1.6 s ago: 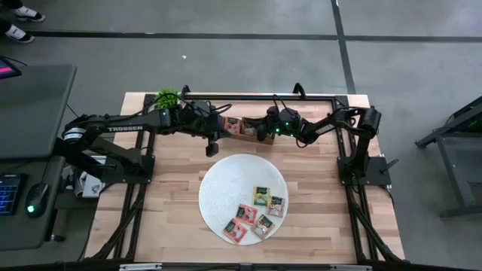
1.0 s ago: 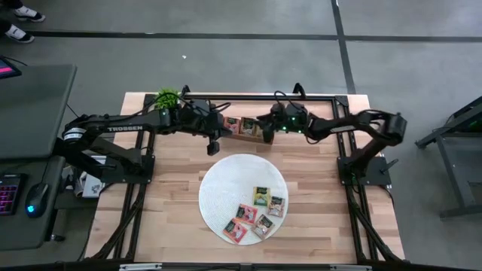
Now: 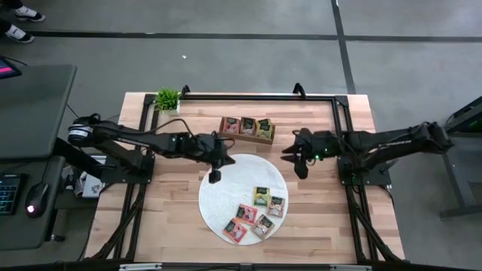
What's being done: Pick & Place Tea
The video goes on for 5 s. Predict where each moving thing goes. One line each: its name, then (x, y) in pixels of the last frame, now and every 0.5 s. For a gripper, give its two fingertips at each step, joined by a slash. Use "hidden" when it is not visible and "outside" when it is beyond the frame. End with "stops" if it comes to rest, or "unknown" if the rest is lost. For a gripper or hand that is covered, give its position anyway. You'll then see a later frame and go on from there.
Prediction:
red tea packet: (246, 214) (246, 214) (246, 214) (246, 214) (246, 214) (246, 213) (245, 212) (243, 210) (242, 209) stops
robot's left gripper: (235, 162)/(235, 162) (237, 180)/(237, 180) (229, 191)/(229, 191) (228, 200)/(228, 200) (232, 208)/(232, 208) (232, 207)/(232, 207) (233, 205)/(233, 206) (231, 207)/(231, 207) (232, 208)/(234, 211) (233, 203)/(236, 206) (233, 201)/(236, 204)
robot's right gripper: (281, 158)/(282, 153) (270, 181)/(271, 175) (255, 202)/(255, 200) (255, 211)/(255, 210) (254, 213)/(254, 213) (254, 220)/(254, 220) (253, 220)/(253, 220) (250, 215)/(250, 215) stops

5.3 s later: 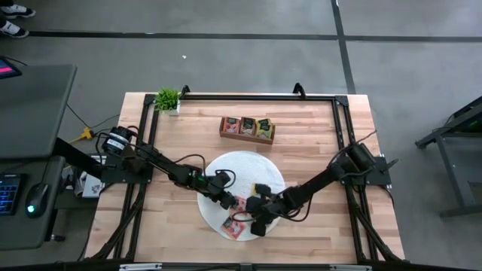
red tea packet: (239, 205) (238, 204) (238, 204) (237, 204) (237, 205) (236, 205) (237, 199) (233, 170) (225, 127) (227, 119) (226, 122)
robot's left gripper: (233, 201)/(236, 204) (233, 200)/(237, 203) (233, 200)/(236, 203) (232, 200)/(236, 203) (233, 200)/(236, 203) (235, 203)/(235, 203) (237, 200)/(237, 200) (235, 170)/(235, 170) (225, 125)/(225, 125) (229, 112)/(229, 112) (230, 120)/(230, 120)
robot's right gripper: (246, 211)/(246, 211) (241, 208)/(241, 208) (243, 214)/(243, 214) (242, 214)/(242, 214) (240, 213)/(240, 213) (240, 213)/(240, 213) (244, 208)/(244, 207) (256, 196)/(256, 195) (258, 188)/(258, 187) (259, 187)/(259, 186) (262, 186)/(262, 186)

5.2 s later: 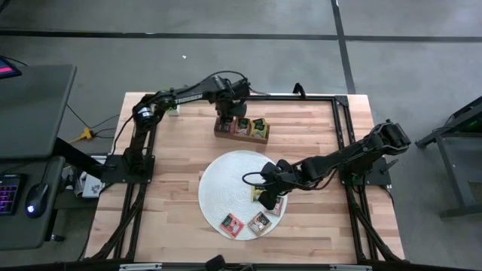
robot's left gripper: (230, 121)/(230, 121) (227, 121)/(227, 121) (226, 121)/(226, 123) (229, 114)/(229, 121) (223, 105)/(222, 113) (215, 138)/(215, 146) (216, 186)/(216, 195) (217, 200)/(216, 208) (220, 208)/(218, 216) (222, 214)/(220, 221) (223, 214)/(221, 222)
robot's right gripper: (262, 186)/(262, 186) (262, 187)/(262, 186) (262, 187)/(262, 186) (264, 186)/(265, 185) (274, 192)/(274, 192) (263, 194)/(263, 194) (247, 208)/(247, 208) (237, 223)/(237, 223) (235, 230)/(235, 230) stops

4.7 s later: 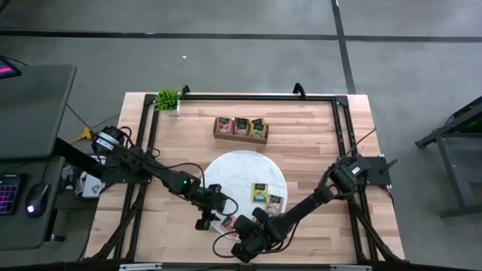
red tea packet: (232, 225) (232, 225) (230, 227) (227, 224) (226, 225) (225, 225) (225, 223) (227, 217) (229, 211) (229, 180) (226, 134)
robot's left gripper: (222, 214)/(220, 221) (223, 214)/(221, 222) (223, 214)/(221, 222) (221, 214)/(220, 222) (222, 216)/(222, 223) (223, 217)/(223, 224) (225, 217)/(225, 223) (224, 220)/(224, 220) (227, 213)/(227, 213) (228, 181)/(228, 181) (222, 132)/(222, 132)
robot's right gripper: (240, 231)/(240, 231) (237, 229)/(237, 229) (236, 231)/(236, 231) (233, 226)/(233, 226) (232, 224)/(232, 224) (231, 222)/(231, 222) (231, 220)/(231, 220) (230, 220)/(230, 220) (238, 216)/(238, 216) (264, 199)/(264, 199) (280, 191)/(280, 191)

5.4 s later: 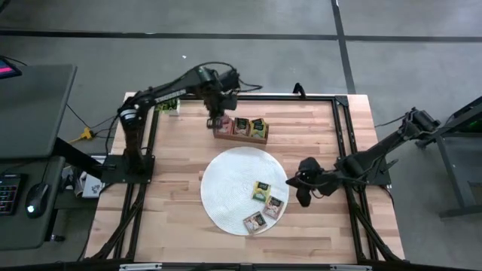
robot's left gripper: (220, 118)/(220, 118) (220, 120)/(220, 120) (219, 123)/(219, 123) (220, 125)/(220, 125) (219, 129)/(219, 129) (220, 126)/(219, 128) (224, 118)/(220, 125) (239, 112)/(237, 120) (244, 127)/(242, 136) (249, 164)/(247, 173) (246, 213)/(245, 220)
robot's right gripper: (287, 183)/(287, 183) (283, 174)/(283, 174) (282, 169)/(282, 169) (282, 169)/(282, 169) (282, 169)/(282, 169) (283, 169)/(283, 169) (283, 171)/(283, 171) (283, 174)/(283, 174) (289, 181)/(289, 181) (289, 192)/(289, 192) (288, 192)/(288, 192)

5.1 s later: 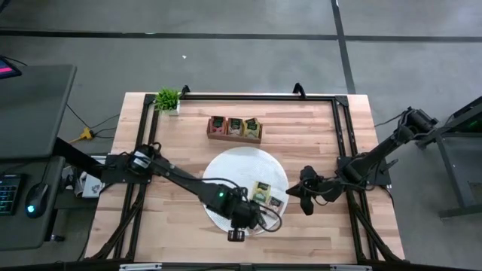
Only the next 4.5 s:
robot's left gripper: (247, 216)/(247, 221) (247, 207)/(248, 208) (249, 192)/(249, 193) (248, 182)/(248, 183) (249, 175)/(249, 176) (250, 171)/(250, 172) (253, 171)/(252, 172) (255, 171)/(255, 171) (256, 168)/(256, 168) (256, 173)/(253, 177)
robot's right gripper: (286, 192)/(286, 192) (275, 200)/(275, 200) (267, 201)/(267, 201) (265, 195)/(265, 195) (264, 193)/(264, 193) (259, 194)/(259, 194) (263, 197)/(263, 197) (265, 199)/(265, 199) stops

